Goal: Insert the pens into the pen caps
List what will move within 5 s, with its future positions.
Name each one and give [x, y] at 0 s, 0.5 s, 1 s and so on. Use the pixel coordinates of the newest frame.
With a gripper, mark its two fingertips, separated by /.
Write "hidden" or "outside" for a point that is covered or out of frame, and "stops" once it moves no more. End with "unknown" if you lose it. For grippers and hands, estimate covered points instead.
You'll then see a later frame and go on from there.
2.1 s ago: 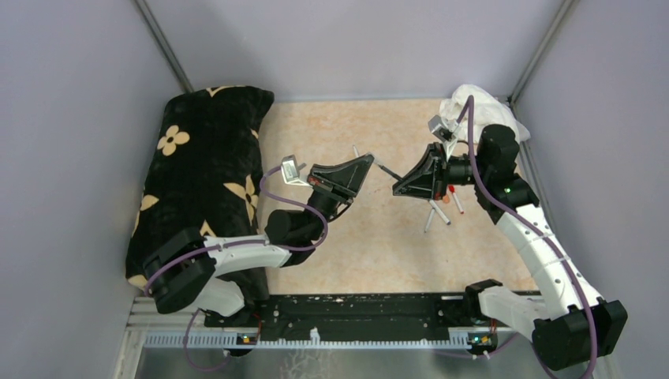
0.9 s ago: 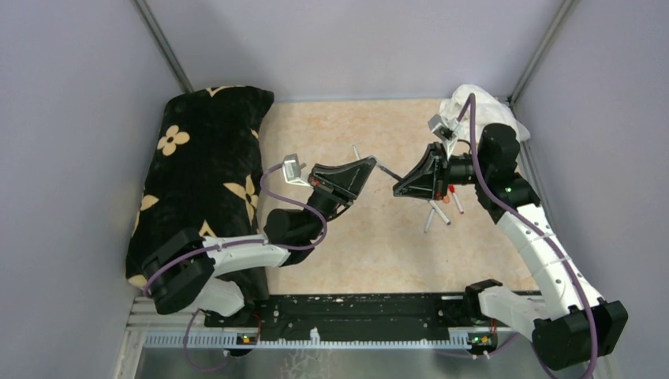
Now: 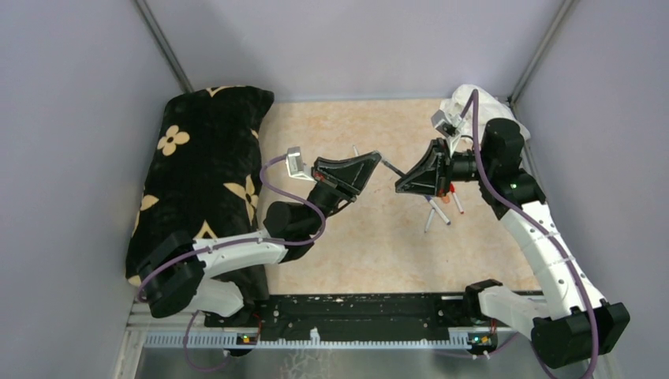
dark slim pen: [396, 171] [398, 171] [402, 170] [400, 172] [399, 181] [414, 187] [429, 193] [436, 199] stops
translucent pen cap: [378, 156] [382, 157] [386, 154] [384, 159] [384, 172] [402, 177] [419, 182] [424, 190] stops
white pen with black tip: [430, 219] [430, 219] [430, 219] [430, 219] [430, 219] [430, 219] [430, 219] [424, 219] [415, 219] stops
robot's left gripper: [380, 156]/[380, 156] [384, 159]/[384, 159] [390, 157]/[390, 157] [387, 162]/[387, 162] [371, 175]/[378, 179] [342, 200]/[359, 206] [321, 215]/[339, 219] [322, 219]/[342, 224] [327, 219]/[348, 225] [351, 205]/[374, 207] [380, 216]/[400, 222]
robot's right gripper: [395, 187]/[395, 187] [398, 188]/[398, 188] [400, 186]/[399, 186] [399, 190]/[399, 189] [399, 199]/[399, 199] [411, 203]/[412, 203] [434, 194]/[435, 194] [435, 203]/[438, 202] [426, 203]/[432, 198] [420, 205]/[428, 196] [430, 196]/[439, 188]

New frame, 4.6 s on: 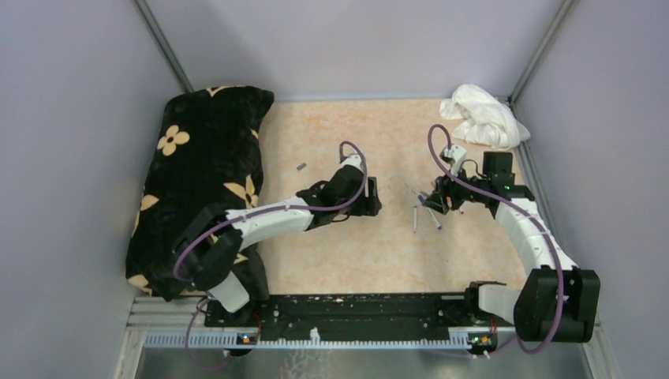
white pen with black tip: [415, 219] [415, 219] [415, 219] [414, 219] [413, 220] hidden hidden [365, 226] [372, 232] [382, 240] [386, 244]
robot's left gripper: [359, 204]/[380, 206] [385, 214]/[405, 221] [390, 209]/[411, 215] [408, 213]/[421, 216] [406, 215]/[412, 217] [384, 223]/[384, 223] [365, 224]/[366, 225] [357, 229]/[357, 229] [368, 233]/[369, 233] [384, 239]/[384, 240] [389, 243]/[390, 244]
robot's right gripper: [423, 202]/[431, 194] [430, 195]/[439, 188] [432, 191]/[442, 184] [433, 190]/[443, 183] [435, 188]/[444, 182] [434, 188]/[444, 182] [432, 191]/[440, 183] [418, 218]/[421, 203] [403, 237]/[400, 222] [397, 245]/[391, 231] [389, 243]/[388, 241]

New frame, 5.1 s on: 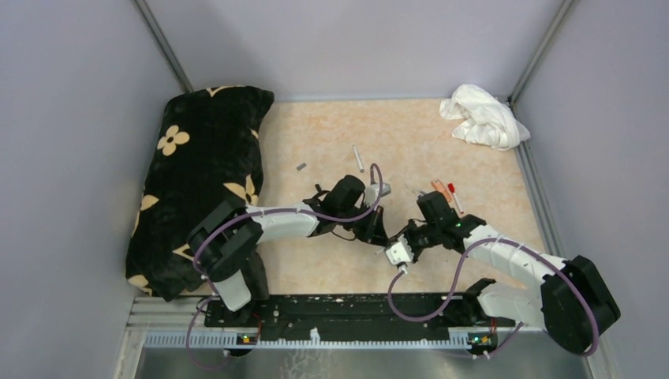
white pen with black tip: [386, 244] hidden hidden hidden hidden hidden hidden hidden hidden [382, 203] [385, 197]
black pen cap: [318, 188] hidden hidden hidden hidden hidden hidden [319, 190] [334, 192] [347, 189] [359, 179]
robot's left gripper: [389, 244]/[390, 244] [363, 211]/[378, 220] [316, 193]/[341, 194] [312, 186]/[331, 183] [308, 190]/[321, 187] [310, 187]/[316, 185] [312, 187]/[315, 186] [312, 190]/[313, 190] [328, 188]/[328, 188] [347, 173]/[347, 174] [380, 166]/[381, 167]
robot's right gripper: [389, 244]/[389, 243] [390, 247]/[390, 246] [392, 236]/[392, 235] [393, 233]/[393, 232] [393, 232]/[393, 232] [393, 232]/[393, 231] [393, 230]/[393, 229] [391, 231]/[391, 230] [383, 225]/[383, 225] [387, 213]/[386, 212] [390, 210]/[390, 210]

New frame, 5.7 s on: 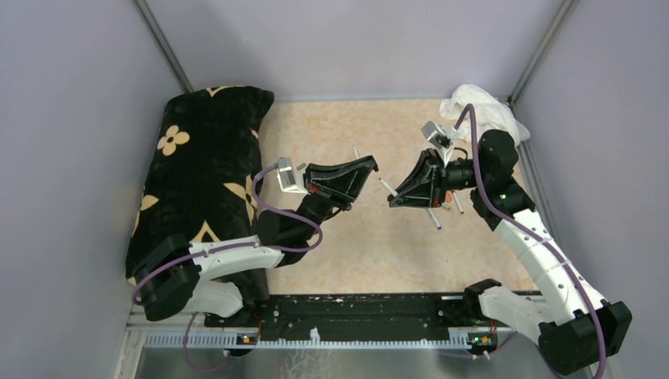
black pen cap: [375, 166] [376, 167] [377, 167] [378, 168] [380, 168] [382, 169] [382, 168] [384, 179] [387, 184] stops
robot's left gripper: [371, 159]/[372, 160] [371, 158]/[371, 159] [372, 159]/[372, 160] [376, 161]/[376, 162] [376, 161]/[377, 162] [379, 165]/[380, 167] [365, 169]/[371, 182] [357, 146]/[374, 171] [381, 159]/[395, 176] [384, 163]/[394, 175] [386, 169]/[392, 176]

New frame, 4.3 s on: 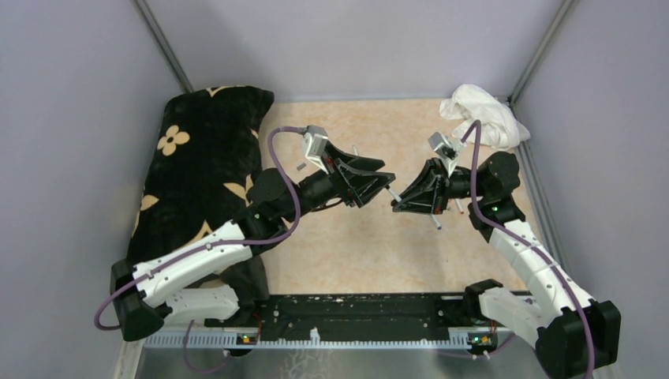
white pen with black tip: [394, 195] [394, 195] [394, 194] [398, 194] [401, 189] [399, 199] [402, 206] [404, 205] [421, 200] [436, 196] [434, 208]
black pen cap: [387, 185] [388, 185] [387, 184] [391, 184] [394, 179] [393, 190] [398, 208] [393, 195] [411, 189] [426, 186] [425, 197]
robot's left gripper: [383, 161]/[393, 174] [385, 168]/[393, 177] [389, 172]/[392, 174] [395, 175]/[395, 175] [403, 173]/[403, 174] [397, 180]/[398, 181] [386, 184]/[398, 191] [353, 183]/[370, 193] [336, 202]/[354, 209] [334, 208]/[352, 213] [335, 210]/[354, 215]
robot's right gripper: [393, 206]/[393, 205] [393, 206]/[393, 205] [393, 206]/[393, 205] [396, 207]/[396, 206] [398, 206]/[398, 206] [398, 212]/[397, 211] [396, 212]/[396, 211] [403, 213]/[403, 212] [420, 203]/[420, 202] [437, 205]/[438, 205] [437, 212]/[439, 211]

